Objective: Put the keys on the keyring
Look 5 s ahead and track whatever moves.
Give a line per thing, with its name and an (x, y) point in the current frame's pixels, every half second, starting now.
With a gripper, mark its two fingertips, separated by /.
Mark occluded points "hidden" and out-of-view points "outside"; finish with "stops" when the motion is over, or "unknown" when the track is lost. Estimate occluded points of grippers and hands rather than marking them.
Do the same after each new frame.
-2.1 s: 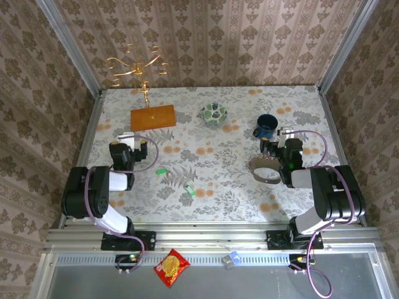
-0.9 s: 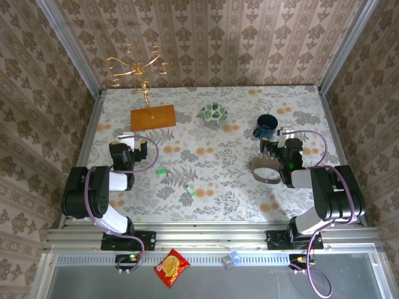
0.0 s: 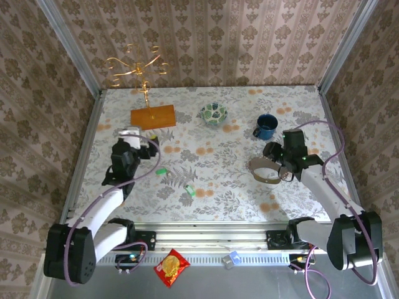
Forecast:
large metal keyring plate with small rings: (269, 169) (269, 169) (268, 169) (267, 169) (265, 171) (260, 179) (256, 185) (256, 186) (257, 186) (250, 177) (241, 161)
robot's left gripper: (132, 135)/(153, 136) (174, 152)/(192, 158) (179, 149)/(198, 154) (179, 149)/(198, 154) (178, 148)/(197, 152) (177, 148)/(196, 153) (176, 147)/(195, 152) (176, 147)/(195, 151) (176, 147)/(195, 151) (176, 143)/(195, 150) (164, 121)/(183, 129)
robot's right gripper: (267, 149)/(278, 155) (253, 167)/(258, 172) (251, 169)/(254, 172) (250, 170)/(251, 170) (253, 170)/(253, 170) (244, 185)/(244, 185) (242, 193)/(242, 193) (240, 191)/(242, 190) (242, 192)/(242, 192) (245, 177)/(245, 177) (242, 147)/(242, 147)

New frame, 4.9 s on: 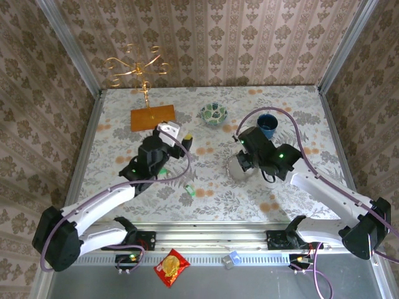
large metal keyring plate with small rings: (242, 166) (234, 147) (212, 161) (213, 166) (214, 170) (209, 173) (208, 173) (208, 172) (209, 174) stops
robot's left gripper: (170, 126)/(188, 134) (162, 114)/(179, 125) (188, 132)/(195, 146) (199, 148)/(200, 156) (206, 158)/(206, 165) (206, 165)/(206, 170) (208, 164)/(208, 167) (208, 166)/(208, 166) stops
robot's right gripper: (244, 153)/(245, 153) (228, 135)/(229, 135) (214, 147)/(214, 147) (213, 157)/(213, 156) (212, 163)/(212, 163) (210, 163)/(210, 163) (209, 165)/(209, 165) (211, 170)/(211, 161) (216, 166)/(217, 159) (210, 169)/(210, 162) (210, 171)/(210, 166)

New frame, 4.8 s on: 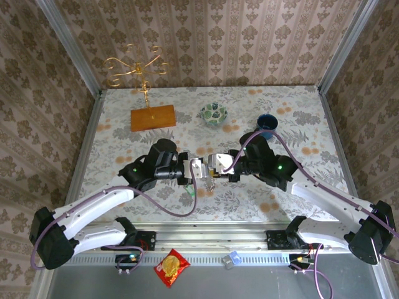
robot's left gripper: (206, 167)/(206, 168) (206, 168)/(206, 168) (195, 155)/(199, 164) (202, 162)/(204, 171) (204, 167)/(205, 170) (205, 170)/(205, 170) (205, 167)/(205, 167) (205, 165)/(205, 167) (200, 162)/(202, 169) (204, 165)/(205, 169) (206, 168)/(206, 168)
robot's right gripper: (210, 171)/(210, 164) (209, 168)/(209, 167) (211, 166)/(211, 166) (209, 167)/(209, 167) (206, 170)/(206, 169) (214, 163)/(215, 155) (209, 170)/(210, 163) (206, 167)/(206, 166) (210, 164)/(210, 164) (207, 168)/(207, 167) (214, 161)/(215, 154)

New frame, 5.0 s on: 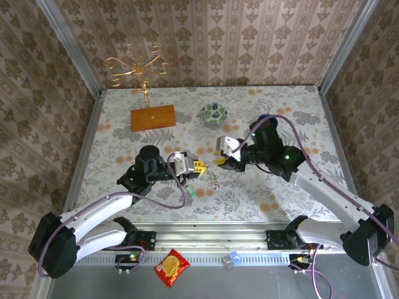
robot's right gripper: (214, 162)/(215, 155) (210, 165)/(210, 158) (209, 164)/(210, 158) (208, 167)/(208, 161) (207, 166)/(207, 162) (208, 166)/(208, 161) (209, 168)/(209, 162) (211, 169)/(212, 162) (208, 168)/(208, 164) (208, 167)/(208, 167) (211, 169)/(211, 169)

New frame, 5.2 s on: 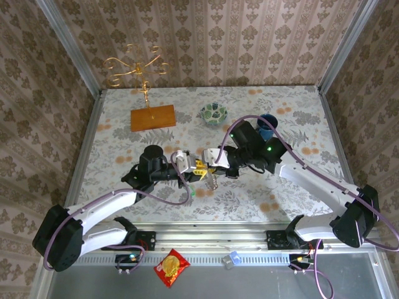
robot's right gripper: (209, 170)/(209, 169) (212, 167)/(212, 160) (210, 166)/(210, 159) (206, 165)/(206, 163) (208, 163)/(208, 163) (206, 166)/(206, 166) (212, 164)/(213, 157) (206, 163)/(206, 161) (206, 162)/(206, 162) (208, 167)/(208, 167) (207, 168)/(207, 167)

